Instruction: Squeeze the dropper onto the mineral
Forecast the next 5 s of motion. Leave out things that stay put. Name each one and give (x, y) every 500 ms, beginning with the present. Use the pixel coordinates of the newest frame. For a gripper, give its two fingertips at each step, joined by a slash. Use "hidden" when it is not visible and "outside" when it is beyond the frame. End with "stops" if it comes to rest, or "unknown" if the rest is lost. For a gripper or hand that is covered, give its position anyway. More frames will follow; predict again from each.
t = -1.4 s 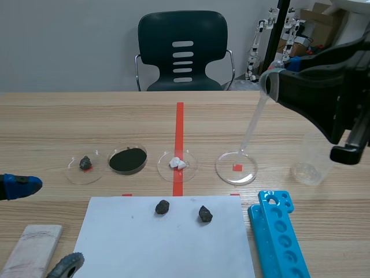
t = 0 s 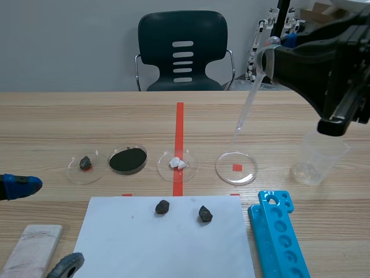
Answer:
clear plastic dropper: (255, 87) (238, 88) (222, 90) (210, 94) (202, 101) (193, 106) (187, 116) (182, 118) stops
robot's right gripper: (264, 57)/(268, 53) (247, 63)/(252, 60) (223, 70)/(227, 68) (210, 81)/(214, 79) (204, 80)/(208, 79) (193, 86)/(197, 84) (187, 94)/(191, 93) (182, 97)/(186, 95) (178, 98)/(182, 96) (179, 101)/(183, 99) (180, 100)/(183, 99)

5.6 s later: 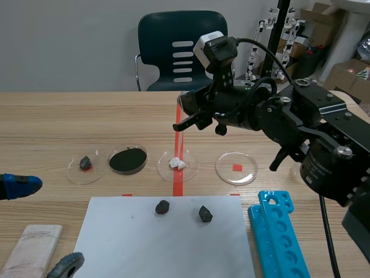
clear plastic dropper: (182, 122) (182, 122) (179, 111) (179, 100) (192, 108) (203, 117) (209, 126) (214, 134) stops
robot's right gripper: (181, 100)/(182, 100) (181, 100)/(182, 100) (182, 102)/(182, 102) (177, 60)/(178, 59) (181, 85)/(182, 84) (208, 92)/(209, 91) (216, 105)/(217, 104) stops

